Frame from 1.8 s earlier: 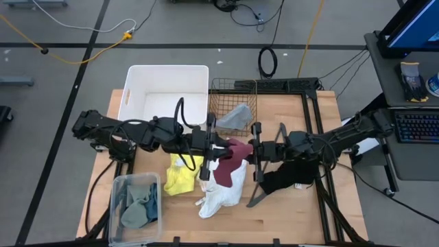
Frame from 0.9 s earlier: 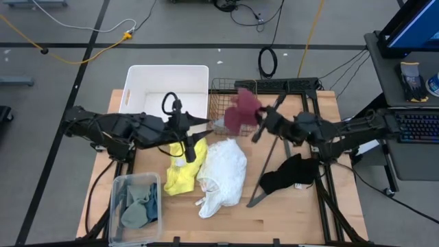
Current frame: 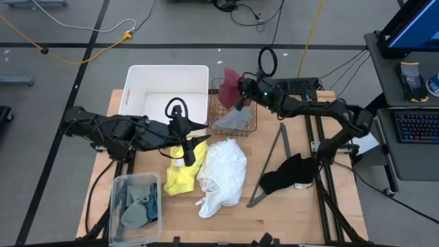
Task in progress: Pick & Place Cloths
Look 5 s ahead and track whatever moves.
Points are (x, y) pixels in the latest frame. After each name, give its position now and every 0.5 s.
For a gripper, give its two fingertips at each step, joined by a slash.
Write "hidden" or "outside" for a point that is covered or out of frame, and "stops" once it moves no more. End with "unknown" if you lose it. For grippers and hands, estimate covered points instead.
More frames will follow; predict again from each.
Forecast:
maroon cloth: (231, 89) (229, 98) (226, 106) stops
robot's left gripper: (208, 126)/(211, 135) (209, 126)/(211, 135) (209, 126)/(211, 135) (209, 126)/(211, 135) (209, 126)/(211, 135) (209, 128)/(211, 137) (210, 140)/(211, 150) (214, 155)/(216, 163) stops
robot's right gripper: (234, 83)/(234, 83) (232, 98)/(232, 98) (231, 107)/(231, 107) (227, 108)/(230, 103) (235, 99)/(239, 91) (255, 139)/(255, 129) (282, 178)/(277, 169) (285, 185)/(278, 176) (282, 184)/(276, 176) (285, 180)/(279, 173) (283, 176)/(282, 175)

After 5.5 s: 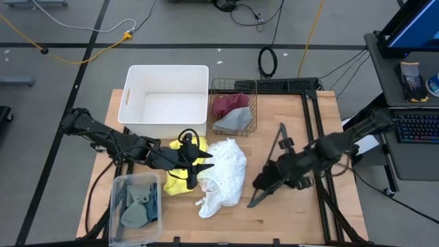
black cloth: (278, 174) (263, 156) (265, 141) (255, 132) (240, 111) (224, 86) (225, 93) (227, 96) (230, 100) (232, 103) (232, 103)
robot's right gripper: (282, 167)/(282, 166) (275, 149)/(275, 148) (279, 129)/(279, 129) (268, 119)/(268, 119) (244, 95)/(244, 95) (229, 70)/(230, 70) (230, 82)/(231, 81) (236, 97)/(236, 97) (237, 114)/(237, 114) (236, 111)/(237, 108) (239, 110)/(241, 102)

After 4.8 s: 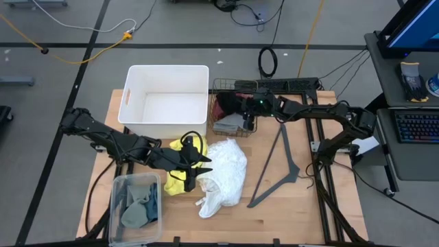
robot's left gripper: (212, 161)/(213, 169) (212, 161)/(213, 169) (215, 156)/(216, 165) (216, 156)/(216, 164) (216, 157)/(216, 164) (215, 158)/(216, 165) (211, 161)/(213, 168) (184, 161)/(190, 163) (185, 156)/(191, 159) (180, 156)/(193, 163) (175, 158)/(191, 164)
robot's right gripper: (236, 113)/(238, 107) (244, 107)/(247, 98) (237, 104)/(238, 102) (237, 102)/(237, 102) (244, 93)/(244, 93) (257, 121)/(257, 121) (264, 139)/(264, 139) stops

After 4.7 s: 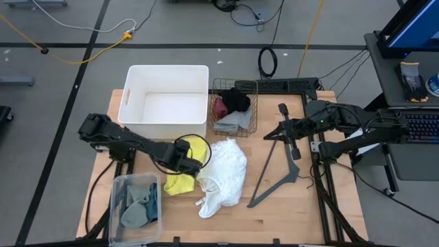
yellow cloth: (185, 165) (186, 166) (187, 168) (182, 169) (187, 165) (197, 158) (201, 151) (199, 133) (186, 104) (174, 87) (170, 75)
robot's left gripper: (174, 157)/(190, 164) (177, 162)/(192, 168) (184, 166)/(189, 168) (179, 168)/(183, 170) (184, 166)/(187, 167) (204, 163)/(203, 166) (199, 160)/(196, 164) (203, 138)/(203, 142) (190, 112)/(193, 116) (168, 96)/(172, 99) (166, 89)/(171, 91)

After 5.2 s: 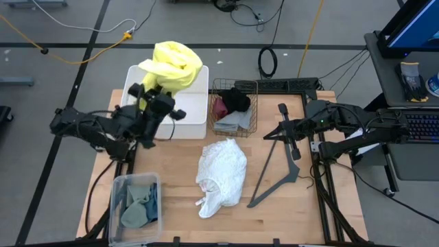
yellow cloth: (170, 70) (178, 64) (178, 73) (173, 89) (172, 100) (171, 108) (176, 110) stops
robot's left gripper: (166, 80)/(170, 83) (174, 65)/(177, 68) (176, 71)/(179, 75) (175, 88)/(177, 92) (173, 101)/(174, 104) (171, 109)/(172, 111) (171, 108)/(174, 113) (163, 104)/(168, 113) (155, 87)/(164, 96) (190, 111)/(196, 121) (221, 152)/(226, 167)
robot's right gripper: (263, 139)/(263, 138) (263, 139)/(263, 138) (263, 132)/(263, 132) (262, 128)/(262, 128) (260, 125)/(260, 125) (260, 125)/(260, 125) (260, 125)/(260, 125) (260, 126)/(260, 125) (260, 126)/(260, 126) (262, 129)/(262, 128) (270, 140)/(270, 140)

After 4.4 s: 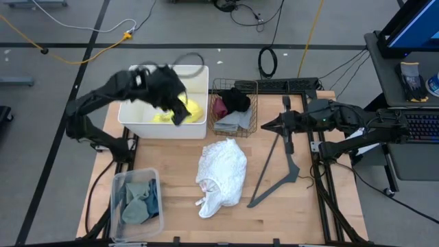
white cloth: (222, 176) (222, 176) (222, 176) (222, 176) (222, 176) (223, 176) (225, 178) (228, 181) (232, 180) (242, 170) (249, 176)
robot's left gripper: (183, 103)/(190, 113) (216, 144)/(222, 158) (224, 169)/(234, 179) (218, 170)/(231, 174) (214, 170)/(227, 172) (218, 177)/(228, 182) (228, 182)/(229, 183) (233, 180)/(235, 181) (234, 177)/(235, 178) (236, 165)/(236, 167) (237, 174)/(236, 176)
robot's right gripper: (261, 127)/(261, 127) (269, 137)/(269, 137) (271, 141)/(271, 141) stops

